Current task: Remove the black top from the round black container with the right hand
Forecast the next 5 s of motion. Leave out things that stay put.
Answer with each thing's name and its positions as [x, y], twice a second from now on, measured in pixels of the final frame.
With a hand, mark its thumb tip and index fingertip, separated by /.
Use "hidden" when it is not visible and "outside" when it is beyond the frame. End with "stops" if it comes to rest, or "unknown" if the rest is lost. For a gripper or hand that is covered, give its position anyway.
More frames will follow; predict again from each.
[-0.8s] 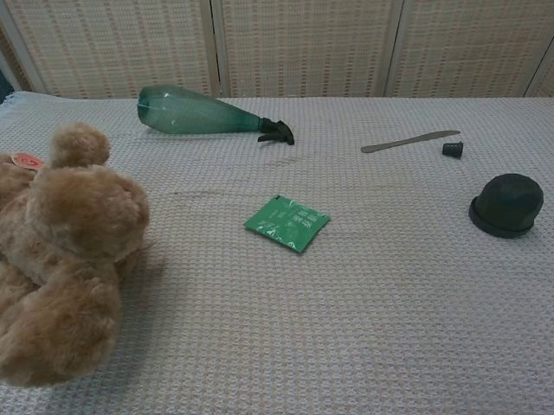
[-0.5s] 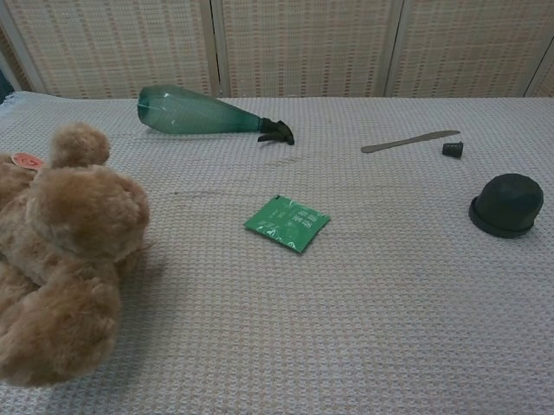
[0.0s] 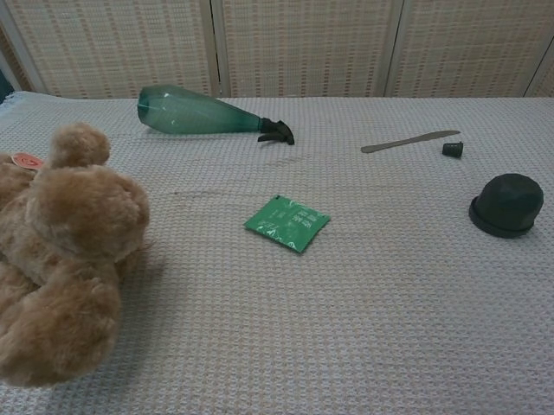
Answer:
black dome-shaped lid: [508, 203] [508, 203] [508, 203] [508, 203] [518, 203] [523, 156] [536, 142] [552, 160] [545, 133] [520, 148] [501, 194]
round black container base: [501, 216] [501, 216] [501, 216] [501, 216] [511, 216] [513, 169] [529, 154] [552, 172] [539, 143] [507, 159] [493, 207]
right robot hand: outside outside [539, 231]/[495, 158] [506, 235]/[468, 169] [512, 236]/[483, 184] [510, 192]/[492, 141] [526, 179]/[516, 124] [552, 197]/[546, 145] [537, 174]/[521, 112] [506, 189]/[486, 128] [493, 229]/[470, 183]

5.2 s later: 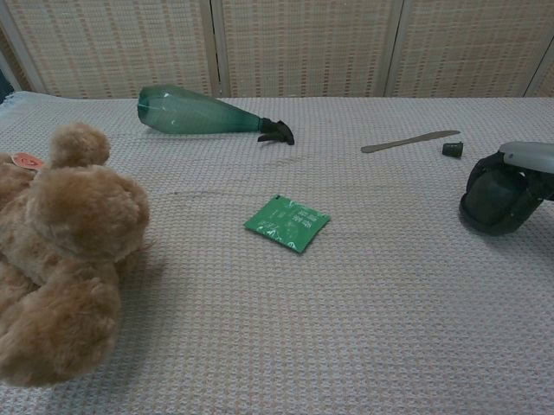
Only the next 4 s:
black dome-shaped lid: [497, 198] [504, 203] [504, 203] [506, 204] [516, 206] [532, 189] hidden hidden hidden
round black container base: [490, 213] [497, 216] [497, 216] [498, 217] stops
right robot hand: [489, 232]/[467, 189] [505, 235]/[471, 182] [512, 230]/[477, 162] [519, 222]/[488, 170] [529, 222]/[503, 177] [550, 205]/[527, 155] outside outside outside

